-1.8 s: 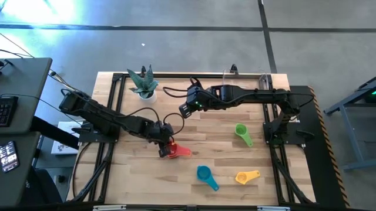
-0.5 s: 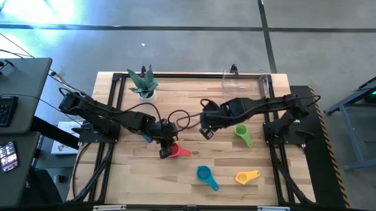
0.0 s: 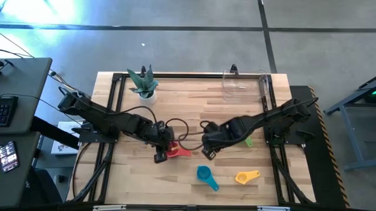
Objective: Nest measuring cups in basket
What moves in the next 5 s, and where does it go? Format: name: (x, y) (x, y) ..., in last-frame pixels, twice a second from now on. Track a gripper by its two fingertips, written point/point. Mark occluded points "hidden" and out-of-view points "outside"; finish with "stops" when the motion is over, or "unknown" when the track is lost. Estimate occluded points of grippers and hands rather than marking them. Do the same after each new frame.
teal measuring cup: (207, 178) (207, 178) (207, 178) (207, 178) (205, 173) (200, 165) (188, 151) (179, 144) (174, 143) (175, 148) (176, 148)
robot's left gripper: (170, 145)/(171, 148) (165, 148)/(165, 152) (165, 149)/(165, 152) (165, 149)/(166, 152) (165, 149)/(166, 152) (164, 149)/(166, 152) (149, 148)/(151, 151) (134, 141)/(136, 144) (133, 136)/(135, 138) stops
robot's right gripper: (212, 146)/(214, 143) (209, 162)/(212, 159) (208, 167)/(211, 163) (207, 170)/(211, 167) (208, 169)/(209, 168) (199, 158)/(199, 158) (189, 143)/(189, 143) (173, 132)/(173, 132) (173, 137)/(173, 137) (174, 142)/(174, 142) (175, 142)/(175, 141)

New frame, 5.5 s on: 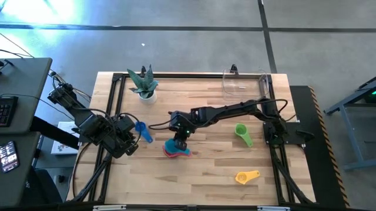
red measuring cup: (177, 150) (177, 150) (177, 150) (177, 150) (177, 150) (177, 150) (177, 150) (180, 151) (190, 150) stops
teal measuring cup: (176, 147) (176, 148) (176, 149) (176, 149) (176, 149) (176, 149) (176, 149) (179, 150) (190, 150) stops
robot's left gripper: (133, 135)/(135, 137) (133, 135)/(135, 137) (133, 135)/(135, 137) (141, 138)/(143, 141) (147, 139)/(149, 141) (154, 138)/(156, 141) (157, 143)/(159, 146) (163, 147)/(165, 149) (173, 149)/(175, 151) (173, 147)/(175, 150) (173, 133)/(174, 136)
robot's right gripper: (174, 141)/(174, 140) (174, 142)/(174, 141) (174, 143)/(174, 140) (182, 144)/(183, 142) (193, 135)/(195, 132) (205, 124)/(207, 122) (210, 115)/(213, 113) (212, 113)/(214, 110) (214, 114)/(216, 111) (226, 117)/(228, 114) (235, 128)/(237, 126)

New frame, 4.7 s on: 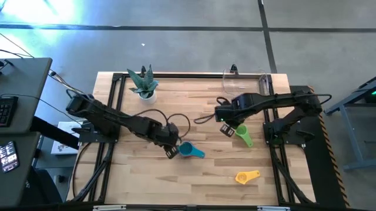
green measuring cup: (243, 134) (243, 134) (243, 134) (243, 134) (241, 135) (229, 134) (209, 133) (195, 142) (192, 149) stops
robot's left gripper: (173, 143)/(174, 145) (173, 127)/(174, 129) (173, 120)/(174, 123) (173, 117)/(174, 119) (172, 117)/(174, 119) (167, 122)/(169, 124) (159, 119)/(160, 121) (150, 117)/(152, 119) stops
robot's right gripper: (231, 122)/(233, 120) (237, 129)/(239, 127) (238, 135)/(240, 133) (238, 136)/(240, 134) (239, 135)/(239, 135) (224, 134)/(224, 134) (206, 131)/(206, 131) (189, 143)/(189, 143) (188, 152)/(188, 152) stops

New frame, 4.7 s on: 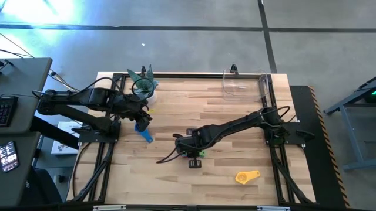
robot's left gripper: (150, 116)/(152, 119) (150, 117)/(151, 120) (145, 123)/(148, 125) (145, 124)/(147, 126) (145, 124)/(147, 125) (145, 123)/(147, 124) (136, 119)/(139, 119) (132, 119)/(135, 119) (132, 125)/(136, 125) stops
robot's right gripper: (188, 153)/(188, 151) (189, 150)/(189, 146) (197, 135)/(197, 132) (201, 144)/(202, 141) (201, 149)/(202, 146) (200, 146)/(202, 143) (203, 128)/(204, 125) (211, 117)/(212, 115) stops

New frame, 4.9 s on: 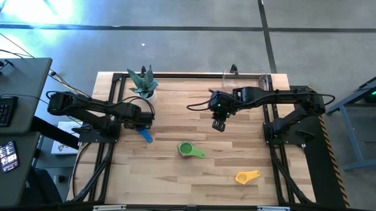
green measuring cup: (191, 149) (191, 149) (191, 149) (191, 149) (191, 149) (191, 149) (191, 149) (189, 152) (187, 153) stops
blue measuring cup: (143, 131) (151, 133) (159, 134) (170, 135) (174, 137) (170, 138) (164, 135) (162, 135) stops
robot's left gripper: (134, 126)/(137, 126) (138, 127)/(138, 127) (152, 131)/(152, 131) (165, 129)/(165, 129) (171, 128)/(171, 128) (168, 128)/(168, 129) (163, 124)/(163, 124) (161, 125)/(161, 125) stops
robot's right gripper: (212, 118)/(213, 115) (212, 118)/(213, 115) (212, 118)/(213, 115) (212, 123)/(213, 120) (211, 134)/(212, 132) (206, 143)/(208, 141) (203, 147)/(205, 145) (200, 154)/(202, 152) (197, 157)/(199, 155) (190, 162)/(193, 161) (191, 159)/(194, 157)

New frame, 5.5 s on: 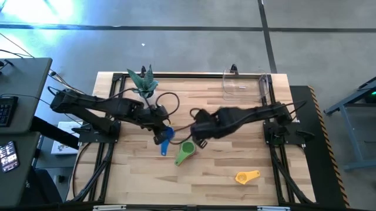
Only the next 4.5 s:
blue measuring cup: (167, 140) (175, 145) (183, 149) (184, 151) stops
robot's left gripper: (166, 128)/(166, 128) (180, 132)/(180, 132) (187, 139)/(187, 139) (186, 141)/(186, 141) (187, 141)/(187, 141) (187, 140)/(187, 141) (184, 139)/(184, 141) (177, 129)/(178, 131) (175, 119)/(176, 121) (175, 118)/(176, 120)
robot's right gripper: (204, 129)/(207, 127) (205, 114)/(207, 112) (205, 113)/(208, 110) (205, 111)/(207, 109) (205, 112)/(207, 109) (205, 112)/(207, 109) (205, 121)/(207, 118) (209, 134)/(211, 130) (229, 147)/(229, 144) (239, 161)/(240, 158)

